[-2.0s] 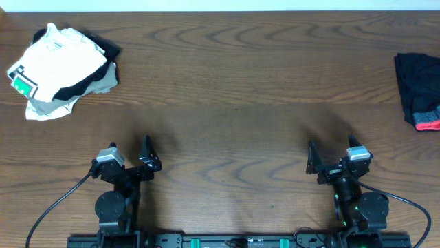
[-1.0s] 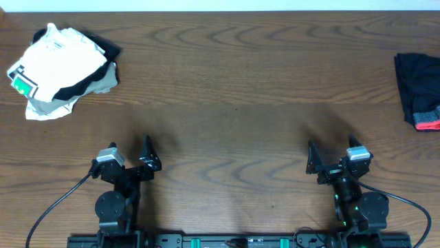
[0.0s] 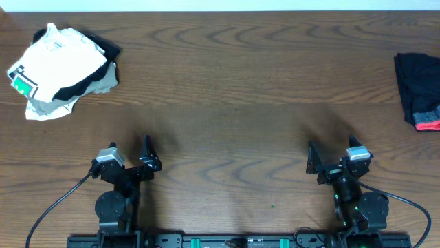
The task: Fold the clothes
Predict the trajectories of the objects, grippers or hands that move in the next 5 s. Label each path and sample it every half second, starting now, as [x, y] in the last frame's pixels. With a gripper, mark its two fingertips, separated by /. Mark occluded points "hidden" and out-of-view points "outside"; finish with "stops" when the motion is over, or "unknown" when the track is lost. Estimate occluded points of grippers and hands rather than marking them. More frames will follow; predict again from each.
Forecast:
robot's right gripper: [311, 141]/[347, 136] [311, 141]/[347, 136] [311, 141]/[347, 136] [297, 149]/[324, 134] [326, 129]/[363, 125] [406, 87]/outside outside outside outside outside [439, 108]/[439, 108]

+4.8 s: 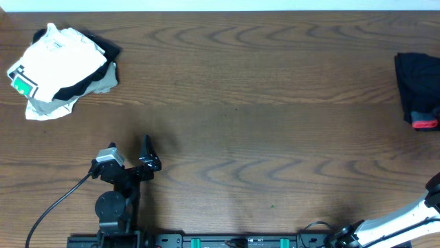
black leggings with red-trimmed waistband: [421, 91] [417, 85] [354, 80] [303, 81] [270, 91] [255, 99] [252, 101] [252, 101] [253, 102] [265, 105] [292, 111]
robot's right gripper: outside [432, 84]/[432, 84] [343, 42]/[343, 42] [246, 67]/[246, 67] [190, 109]/[192, 109] [187, 107]/[201, 99] [272, 74]/[287, 74] [273, 92]/[280, 92] [291, 90]/[291, 90] [361, 61]/[361, 61] [418, 77]/[418, 77]

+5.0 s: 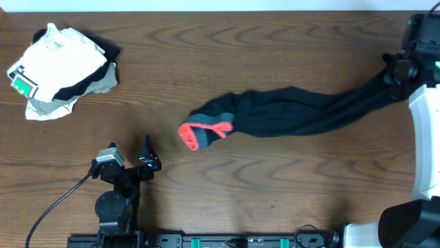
black leggings with red-trimmed waistband: [292, 111] [301, 116] stops
robot's left gripper: [117, 143]/[148, 135] [117, 143]/[148, 135] [117, 143]/[148, 135] [123, 142]/[152, 135] [146, 130]/[174, 140] [158, 120]/[193, 127] [209, 112]/[240, 128] [224, 120]/[250, 139] [231, 111]/[255, 133] [229, 108]/[254, 128] [224, 114]/[247, 133]
robot's right gripper: [418, 77]/[418, 77] [409, 75]/outside [384, 71]/[423, 88] [360, 76]/[394, 93] [347, 77]/[377, 94] [346, 77]/[376, 95] [346, 77]/[376, 95] [346, 75]/[377, 92] [341, 84]/[370, 101] stops

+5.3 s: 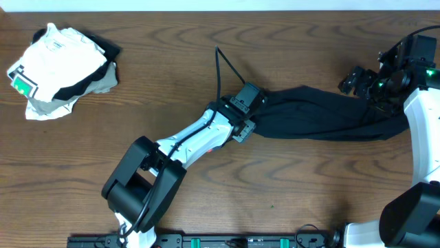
black leggings with red-trimmed waistband: [302, 117] [291, 110] [279, 102] [263, 97] [256, 94] [254, 94] [254, 94] [254, 94] [252, 95] [251, 97] [254, 100]
robot's left gripper: [227, 115]/[241, 127] [227, 112]/[228, 112] [195, 74]/[196, 74] [153, 64]/[165, 66] [120, 79]/[144, 78] [155, 100]/[180, 100] [169, 106]/[177, 105] [176, 110]/[177, 110] [169, 111]/[170, 111] [155, 114]/[156, 114] [149, 122]/[150, 122]
robot's right gripper: [340, 85]/[369, 102] [340, 85]/[369, 102] [340, 85]/[369, 102] [336, 87]/[365, 103] [327, 88]/[357, 103] [327, 90]/[358, 105] [334, 104]/[342, 108] [331, 108]/[333, 109] [333, 111]/[335, 112] [337, 120]/[337, 120] [358, 125]/[358, 125]

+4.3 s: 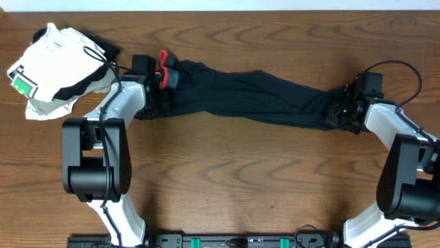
black leggings with red-trimmed waistband: [250, 96] [252, 99] [255, 102] [257, 104] [257, 104] [256, 104] [254, 103] [252, 102] [248, 101] stops
robot's left gripper: [159, 113]/[160, 113] [151, 116]/[152, 116] [145, 127]/[146, 127] [155, 101]/[156, 101] [190, 101]/[191, 101] [170, 94]/[170, 94] [171, 82]/[171, 82] [149, 71]/[152, 71] [128, 60]/[136, 58] [175, 84]/[176, 83] [178, 87]/[179, 87]
robot's right gripper: [331, 119]/[331, 119] [353, 124]/[353, 124] [369, 127]/[369, 127] [368, 112]/[368, 112] [334, 95]/[335, 96] [334, 99]/[335, 99] [335, 103]/[337, 104] [337, 106]/[337, 106] [319, 101]/[320, 101] [306, 100]/[309, 101] [304, 101]/[310, 102]

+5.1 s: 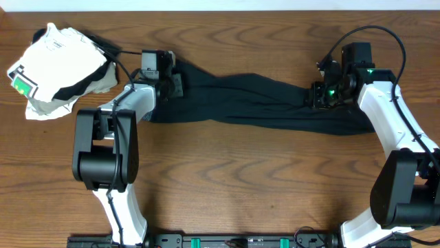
black leggings with red-trimmed waistband: [247, 101] [240, 99] [232, 98] [229, 97] [232, 100] [241, 105] [259, 109] [266, 111] stops
robot's left gripper: [177, 84]/[177, 84] [156, 82]/[157, 81] [154, 84]/[155, 84] [152, 86]/[155, 85] [149, 91]/[151, 90] [138, 98]/[140, 97] [123, 86]/[126, 85] [120, 83]/[131, 80] [138, 93]/[162, 86] [146, 103]/[173, 95] [146, 108]/[173, 99]
robot's right gripper: [304, 102]/[310, 102] [308, 102]/[314, 102] [283, 91]/[290, 91] [270, 105]/[276, 105] [295, 107]/[297, 108] [312, 109]/[314, 110] [336, 114]/[339, 115] [353, 109]/[358, 111] [379, 108]/[409, 130] [394, 113]/[422, 137] [395, 117]/[425, 135]

